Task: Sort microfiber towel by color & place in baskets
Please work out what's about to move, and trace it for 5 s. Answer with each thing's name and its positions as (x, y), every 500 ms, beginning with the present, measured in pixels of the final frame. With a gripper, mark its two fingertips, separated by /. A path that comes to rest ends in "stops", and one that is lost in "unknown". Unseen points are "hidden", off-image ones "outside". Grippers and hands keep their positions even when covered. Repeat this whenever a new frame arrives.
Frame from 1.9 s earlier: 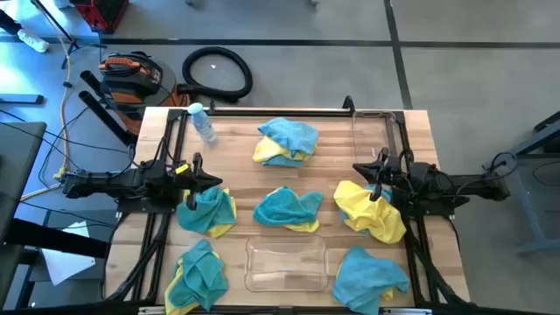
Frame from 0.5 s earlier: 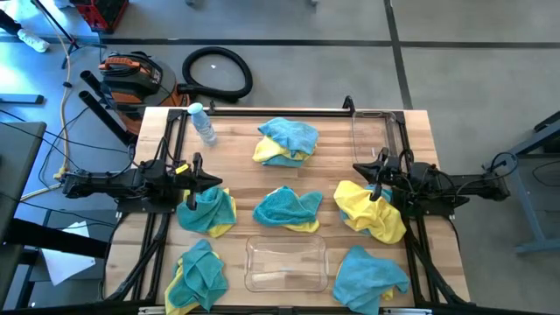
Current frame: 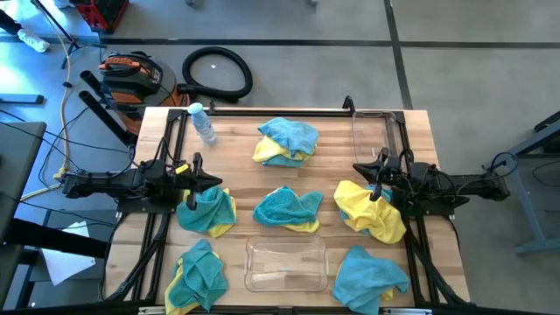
teal microfiber towel: (205, 209) (205, 209) (205, 209) (205, 209) (205, 209) (205, 209) (205, 209) (205, 209) (205, 210) (213, 209) (242, 220)
robot's left gripper: (222, 181)/(222, 181) (222, 179)/(222, 179) (222, 176)/(222, 176) (221, 170)/(221, 170) (223, 171)/(223, 171) (224, 184)/(224, 185) (206, 184)/(211, 191) (199, 198)/(204, 205) (204, 207)/(204, 207) (214, 200)/(214, 200) (244, 217)/(244, 217)

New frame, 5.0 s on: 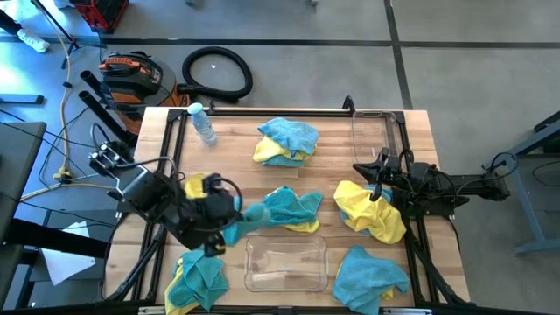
teal microfiber towel: (242, 220) (275, 253) (283, 257) stops
robot's left gripper: (244, 217)/(244, 217) (273, 245)/(273, 245) (285, 254)/(285, 254) (288, 255)/(288, 255) (290, 260)/(290, 262) (291, 257)/(292, 264) (290, 241)/(289, 248) (263, 216)/(263, 223) (229, 201)/(230, 208) (236, 189)/(236, 195) (238, 174)/(239, 180)

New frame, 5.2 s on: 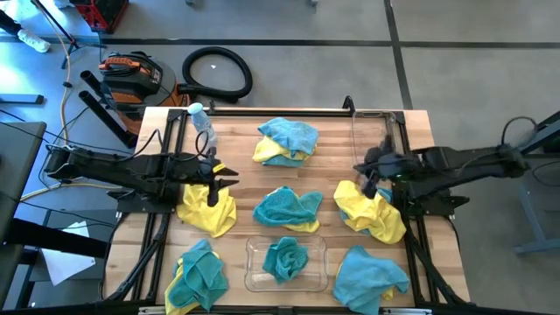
yellow microfiber towel: (370, 211) (370, 211) (370, 211) (370, 202) (368, 175) (367, 149) (368, 133) (376, 137) (384, 141) (386, 145) (376, 149)
robot's right gripper: (355, 171)/(355, 171) (374, 193)/(375, 192) (367, 209)/(370, 199) (367, 212)/(370, 201) (369, 203)/(370, 202) (375, 152)/(375, 152) (411, 90)/(411, 90) (390, 122)/(390, 122) (396, 113)/(396, 113) (386, 117)/(386, 117) (377, 135)/(377, 135)

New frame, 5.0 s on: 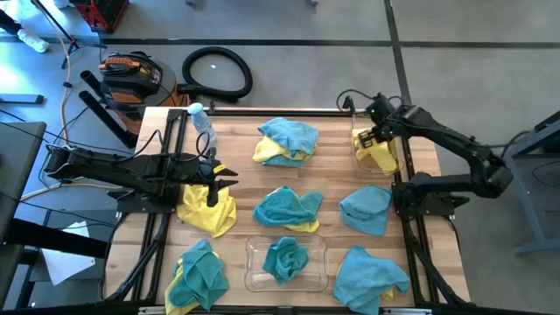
light blue microfiber towel: (290, 136) (290, 136) (290, 136) (290, 136) (290, 136) (290, 136) (290, 136) (290, 135) (290, 134) (290, 132) (289, 147)
robot's left gripper: (238, 176)/(238, 181) (238, 176)/(238, 181) (237, 176)/(238, 182) (237, 176)/(237, 182) (237, 173)/(238, 178) (243, 161)/(245, 171) (268, 131)/(273, 141) (297, 128)/(302, 137) (290, 134)/(294, 141) (288, 134)/(288, 134) (287, 132)/(287, 132)

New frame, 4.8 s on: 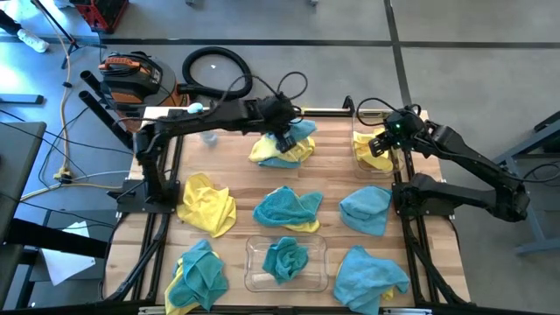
light blue microfiber towel: (291, 131) (286, 172) (281, 212) (277, 253) (291, 273) (293, 260) stops
robot's left gripper: (288, 126)/(288, 126) (284, 152)/(284, 152) (282, 195)/(282, 195) (275, 239)/(275, 239) (291, 254)/(291, 254) (288, 251)/(288, 251) (290, 252)/(291, 253) (289, 247)/(292, 253) (286, 236)/(288, 242) (267, 211)/(268, 218) (249, 187)/(250, 193)
robot's right gripper: (376, 136)/(383, 133) (377, 136)/(384, 133) (378, 137)/(385, 135) (378, 139)/(386, 136) (378, 139)/(386, 136) (378, 139)/(386, 136) (378, 139)/(386, 136) (378, 139)/(385, 136) (378, 139)/(385, 136) (364, 137)/(370, 132) (313, 140)/(315, 134)

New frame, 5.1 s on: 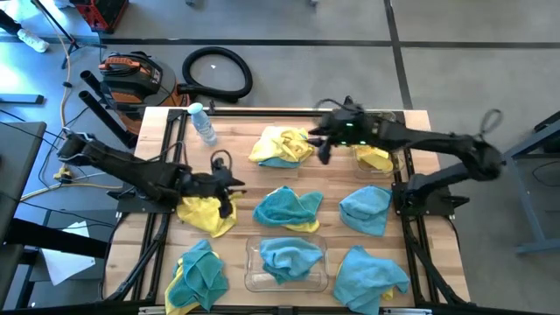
pale yellow microfiber towel: (280, 145) (280, 145) (281, 145) (292, 135) (343, 133) (376, 141) (375, 147) stops
robot's left gripper: (245, 184)/(246, 190) (237, 176)/(238, 181) (236, 180)/(237, 185) (238, 180)/(239, 185) (239, 179)/(240, 184) stops
robot's right gripper: (304, 140)/(306, 133) (279, 143)/(283, 137) (281, 143)/(283, 140) (291, 129)/(291, 128) (348, 114)/(348, 114) (388, 125)/(388, 125) (372, 129)/(372, 129) (362, 142)/(364, 142) (366, 134)/(372, 131) (365, 136)/(372, 134) (367, 149)/(374, 147)

